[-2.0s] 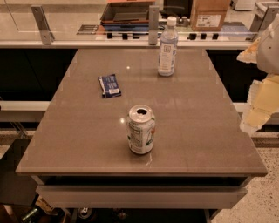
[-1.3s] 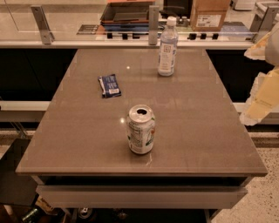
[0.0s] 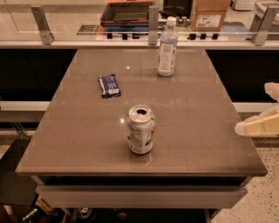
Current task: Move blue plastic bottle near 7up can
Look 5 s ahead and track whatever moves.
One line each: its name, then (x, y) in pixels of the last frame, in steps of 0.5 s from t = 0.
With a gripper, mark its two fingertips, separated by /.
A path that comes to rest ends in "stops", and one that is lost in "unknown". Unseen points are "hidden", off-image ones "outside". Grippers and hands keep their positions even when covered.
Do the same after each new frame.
robot gripper: (237, 129)/(266, 87) (231, 130)/(261, 91) (225, 125)/(256, 88) (210, 111)/(242, 78) (195, 98)/(228, 69) (182, 83)/(215, 59) (170, 67)/(206, 48) (168, 67)/(203, 48) (162, 66)/(197, 47) (158, 63)/(189, 47) (158, 59)/(177, 47)

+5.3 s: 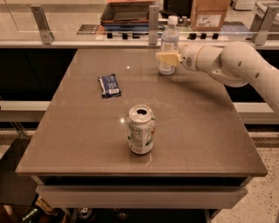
clear plastic bottle with blue label: (169, 47) (170, 45) (172, 41) (175, 45) (178, 48) (179, 50) (179, 54) (178, 62) (175, 73) (172, 84) (169, 87)
robot gripper: (157, 56)/(168, 47) (159, 54)/(169, 45) (161, 51)/(170, 43) (165, 57)/(173, 46) (168, 62)/(175, 49) (168, 64)/(176, 51) (168, 68)/(176, 54) (168, 78)/(175, 62) (166, 89)/(173, 72) (163, 100)/(170, 81) (160, 104)/(167, 85)

